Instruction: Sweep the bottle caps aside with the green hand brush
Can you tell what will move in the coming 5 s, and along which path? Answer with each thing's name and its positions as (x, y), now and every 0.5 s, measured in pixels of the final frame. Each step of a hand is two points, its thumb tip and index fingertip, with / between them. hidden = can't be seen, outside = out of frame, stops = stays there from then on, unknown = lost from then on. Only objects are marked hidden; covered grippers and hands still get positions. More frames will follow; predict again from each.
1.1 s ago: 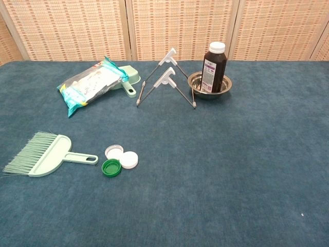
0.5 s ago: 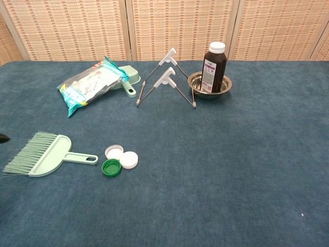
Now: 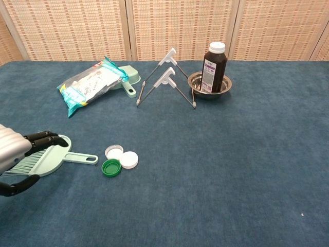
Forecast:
green hand brush: (45, 155) (45, 155) (45, 156) (47, 153) (62, 141) (78, 138) (104, 152) (149, 163) (158, 146) (80, 131) (35, 150)
green bottle cap: (112, 168) (112, 168) (112, 168) (112, 168) (112, 168) (112, 168) (119, 169) (147, 178) (171, 188) stops
white bottle cap: (129, 160) (129, 160) (129, 160) (129, 160) (129, 160) (129, 160) (137, 162) (149, 166) hidden (178, 171) (178, 171)
translucent white bottle cap: (114, 153) (114, 153) (114, 153) (114, 153) (114, 153) (114, 153) (124, 153) (146, 154) (157, 155) stops
five-fingered robot hand: (39, 177)/(68, 145) (59, 166)/(79, 146) (73, 166)/(88, 151) (76, 160)/(84, 151) (85, 138)/(90, 126) (85, 123)/(87, 111) (116, 136)/(118, 126) (170, 149)/(172, 138) (180, 137)/(182, 125) (104, 129)/(110, 117) (66, 150)/(84, 121)

